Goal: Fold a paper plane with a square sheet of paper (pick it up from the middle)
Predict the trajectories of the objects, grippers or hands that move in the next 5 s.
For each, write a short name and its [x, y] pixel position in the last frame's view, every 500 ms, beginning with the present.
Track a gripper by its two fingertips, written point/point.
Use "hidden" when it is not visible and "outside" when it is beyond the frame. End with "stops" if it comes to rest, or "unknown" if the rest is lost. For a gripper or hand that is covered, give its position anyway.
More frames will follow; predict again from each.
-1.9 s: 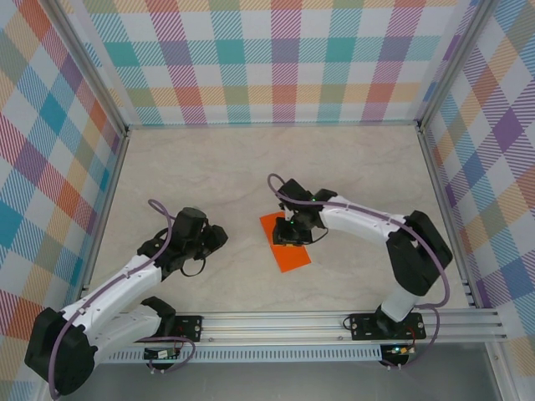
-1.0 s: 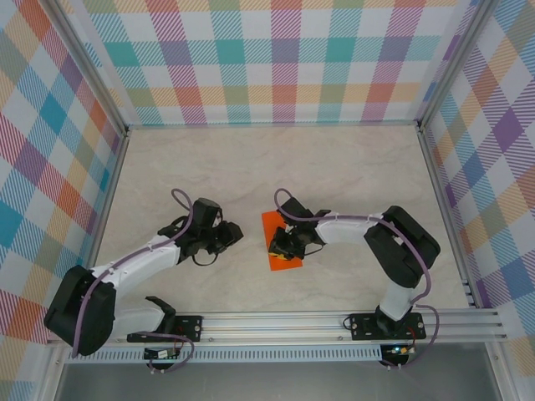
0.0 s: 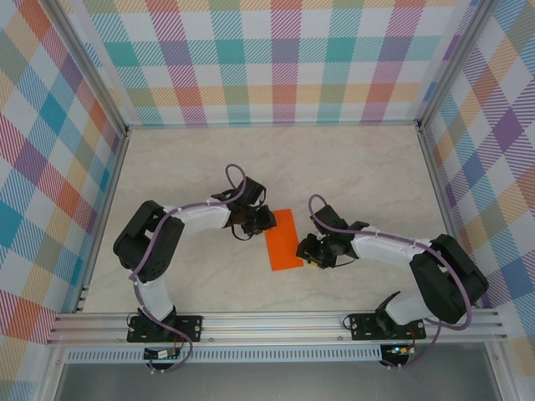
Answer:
robot's left gripper: [271, 228]/[274, 226] [269, 231]/[272, 230] [270, 231]/[272, 230] [270, 231]/[272, 230] [270, 231]/[272, 230] [270, 231]/[273, 230] [270, 231]/[273, 230] [270, 231]/[273, 230] [266, 231]/[271, 229] [267, 237]/[272, 235] [269, 240]/[272, 239]
robot's right gripper: [299, 256]/[308, 261] [296, 259]/[305, 263] [292, 257]/[299, 261] [292, 252]/[301, 257] [294, 259]/[303, 263] [280, 246]/[290, 250] [278, 236]/[290, 241] [285, 241]/[291, 243] [288, 247]/[289, 248] stops

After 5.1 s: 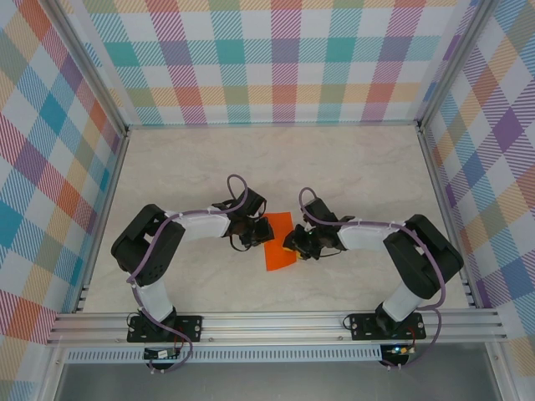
robot's left gripper: [269, 240]/[271, 239] [269, 240]/[271, 239] [260, 236]/[270, 235] [261, 258]/[278, 265] [274, 254]/[290, 266] [279, 257]/[279, 257] [276, 256]/[276, 256] [273, 251]/[273, 251] [273, 253]/[273, 253] [273, 257]/[273, 257] [271, 249]/[271, 249]
robot's right gripper: [285, 247]/[290, 251] [285, 240]/[289, 242] [283, 240]/[285, 241] [282, 237]/[283, 238] [283, 239]/[284, 240] [283, 239]/[284, 240] [284, 239]/[290, 242] [294, 230]/[301, 234] [283, 222]/[286, 224] [279, 225]/[281, 226] [279, 225]/[281, 226]

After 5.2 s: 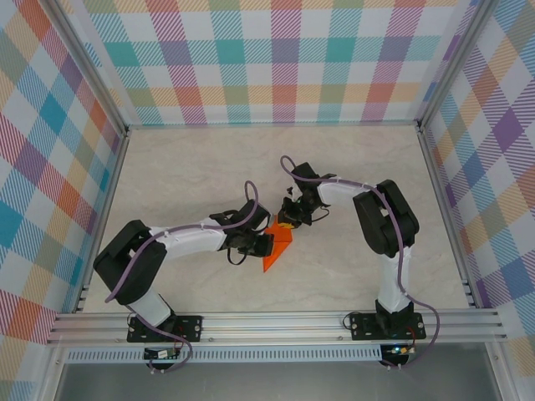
robot's right gripper: [279, 225]/[281, 226] [279, 225]/[281, 226] [279, 225]/[281, 226] [279, 225]/[281, 226] [279, 225]/[281, 226] [279, 225]/[281, 226] [279, 226]/[281, 226] [279, 225]/[281, 226] [279, 225]/[281, 226] [286, 218]/[289, 219] [289, 254]/[289, 254]

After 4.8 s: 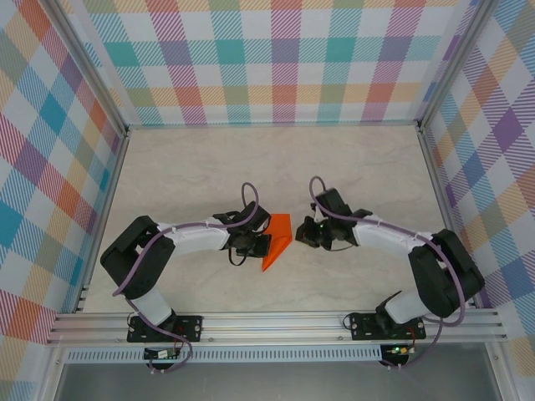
robot's right gripper: [296, 238]/[297, 239] [270, 261]/[270, 261] [265, 264]/[265, 264] [267, 266]/[267, 266] [263, 264]/[263, 264] [264, 268]/[264, 268] [263, 267]/[263, 267] [263, 270]/[263, 270] [272, 252]/[272, 252] [270, 256]/[270, 256] [272, 259]/[272, 259]

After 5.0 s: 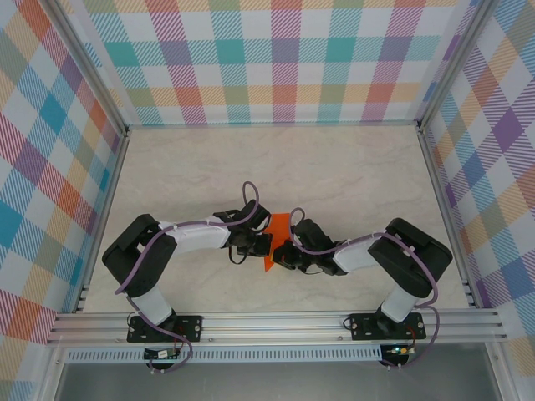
robot's left gripper: [266, 252]/[266, 252] [266, 252]/[266, 252] [266, 252]/[266, 252] [266, 252]/[266, 252] [266, 252]/[266, 252] [266, 252]/[266, 252] [266, 252]/[266, 252] [266, 252]/[266, 252] [266, 251]/[266, 251] [251, 243]/[261, 243] [276, 247]/[281, 246]
robot's right gripper: [272, 259]/[272, 259] [277, 247]/[277, 247] [279, 249]/[279, 249] [282, 240]/[282, 240] [286, 242]/[286, 242] [289, 231]/[289, 231] [290, 238]/[290, 238] [285, 230]/[285, 230] [282, 241]/[282, 241] stops

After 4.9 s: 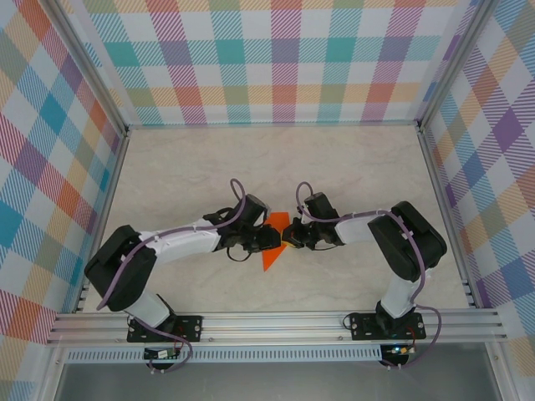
robot's left gripper: [274, 245]/[279, 244] [273, 259]/[277, 258] [267, 262]/[272, 261] [278, 255]/[283, 252] [274, 263]/[279, 261] [261, 272]/[267, 270] [271, 254]/[276, 252] [269, 256]/[270, 255] [268, 256]/[269, 255] [267, 256]/[268, 256] [263, 259]/[265, 259]
robot's right gripper: [281, 241]/[281, 241] [281, 241]/[281, 241] [281, 241]/[281, 241] [281, 241]/[281, 241] [281, 241]/[281, 241] [281, 241]/[281, 241] [281, 241]/[281, 241] [283, 239]/[283, 239] [276, 248]/[276, 248] [286, 239]/[286, 239] [299, 219]/[304, 221]

